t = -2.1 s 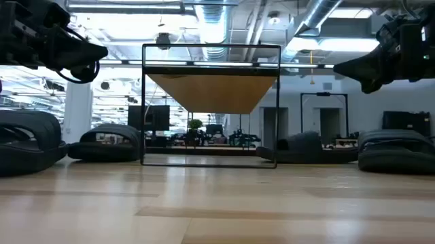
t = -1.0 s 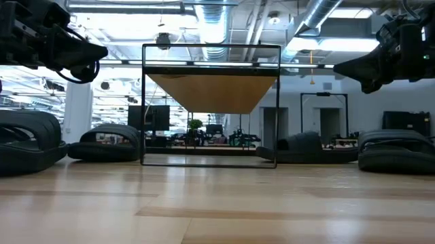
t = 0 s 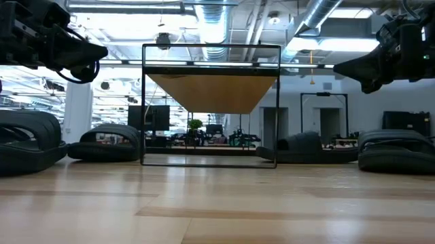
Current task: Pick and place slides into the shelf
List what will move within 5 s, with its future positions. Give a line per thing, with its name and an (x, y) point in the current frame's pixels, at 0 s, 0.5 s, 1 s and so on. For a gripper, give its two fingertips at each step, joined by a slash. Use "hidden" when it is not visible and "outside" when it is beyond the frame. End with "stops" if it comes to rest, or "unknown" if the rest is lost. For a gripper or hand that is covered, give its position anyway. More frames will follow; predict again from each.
robot's right gripper: (335, 69)/(335, 69) (335, 69)/(335, 69) (335, 69)/(335, 69) (335, 69)/(335, 69) (335, 69)/(335, 69) (335, 69)/(335, 69) (335, 69)/(335, 69) (335, 69)/(335, 69) (335, 49)/(335, 49) (333, 49)/(333, 49) (327, 94)/(328, 95)

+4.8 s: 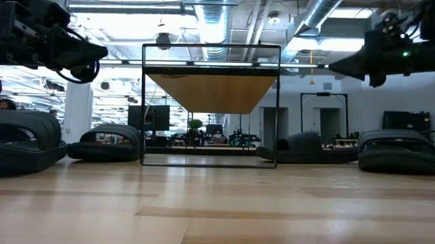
robot's right gripper: (327, 69)/(328, 69) (329, 106)/(330, 107) (327, 99)/(327, 100) (327, 105)/(327, 107) (330, 129)/(330, 131) (334, 136)/(333, 137) (329, 129)/(327, 130) (323, 127)/(321, 127) stops

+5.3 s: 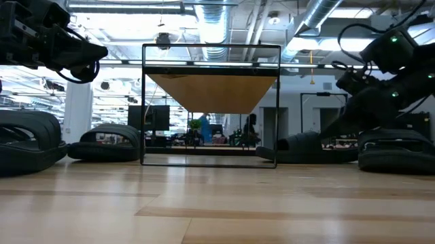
black slide sandal: (309, 150) (309, 150) (305, 149) (304, 149) (308, 150) (312, 141) (314, 118) (304, 96) (287, 74) (272, 67) (258, 69)
robot's right gripper: (322, 136)/(320, 135) (310, 150)/(308, 149) (303, 156)/(302, 156) (304, 157)/(304, 157) (301, 153)/(301, 153) (299, 149)/(299, 148) (297, 118)/(297, 118) (295, 96)/(295, 95) (272, 65)/(272, 65) (264, 41)/(264, 41) (243, 57)/(243, 57)

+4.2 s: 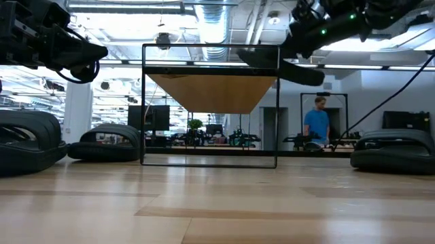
black slide sandal: (281, 66) (267, 68) (253, 70) (239, 73) (234, 74) (234, 74) (229, 72) (220, 68) hidden hidden hidden
robot's right gripper: (266, 55)/(266, 55) (258, 41)/(258, 41) (234, 63)/(234, 63) (218, 71)/(218, 71) (213, 74)/(213, 74) (214, 74)/(214, 74) (213, 73)/(213, 73) (210, 66)/(210, 66) (205, 84)/(205, 84) (205, 88)/(205, 88) (206, 88)/(206, 88)

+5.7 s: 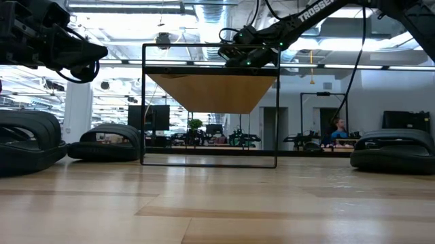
robot's right gripper: (206, 89)/(206, 89) (206, 88)/(206, 88) (206, 88)/(206, 88) (207, 89)/(206, 89) (211, 94)/(210, 95) (213, 98)/(213, 97) (215, 99)/(214, 99) (218, 93)/(218, 93) (220, 95)/(219, 94) stops

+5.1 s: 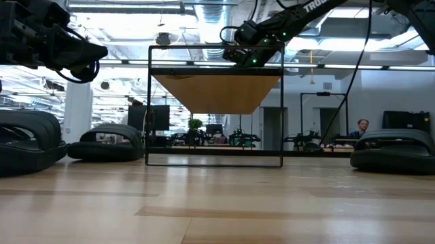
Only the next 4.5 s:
robot's right gripper: (222, 97)/(222, 96) (223, 97)/(223, 96) (225, 88)/(225, 87) (224, 88)/(224, 87) (225, 90)/(225, 87) (226, 91)/(226, 88) (228, 92)/(227, 90) (239, 89)/(239, 86) (251, 39)/(250, 45) (252, 46)/(246, 55)

